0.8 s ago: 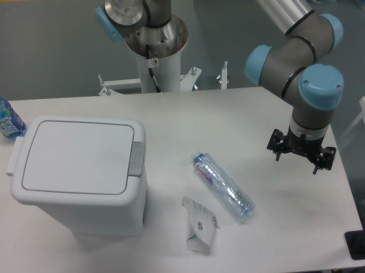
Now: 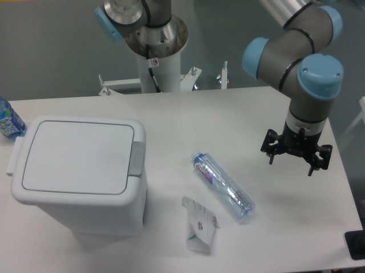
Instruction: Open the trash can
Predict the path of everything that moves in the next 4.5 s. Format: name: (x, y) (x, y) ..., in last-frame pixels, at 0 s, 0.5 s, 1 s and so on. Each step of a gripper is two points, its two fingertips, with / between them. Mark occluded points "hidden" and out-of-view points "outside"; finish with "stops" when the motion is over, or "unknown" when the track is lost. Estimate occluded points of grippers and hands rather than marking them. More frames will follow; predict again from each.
white trash can lid: (78, 157) (78, 157) (78, 157) (78, 157) (78, 157) (71, 154) (40, 141) (23, 134) stops
gripper: (310, 174)/(274, 162) (280, 179)/(241, 174) (235, 178)/(193, 171) (190, 166)/(148, 157) (187, 167)/(145, 159) (187, 167)/(145, 159) (187, 169)/(145, 161) (190, 170)/(147, 162) (242, 180)/(200, 175) (296, 177)/(257, 172)

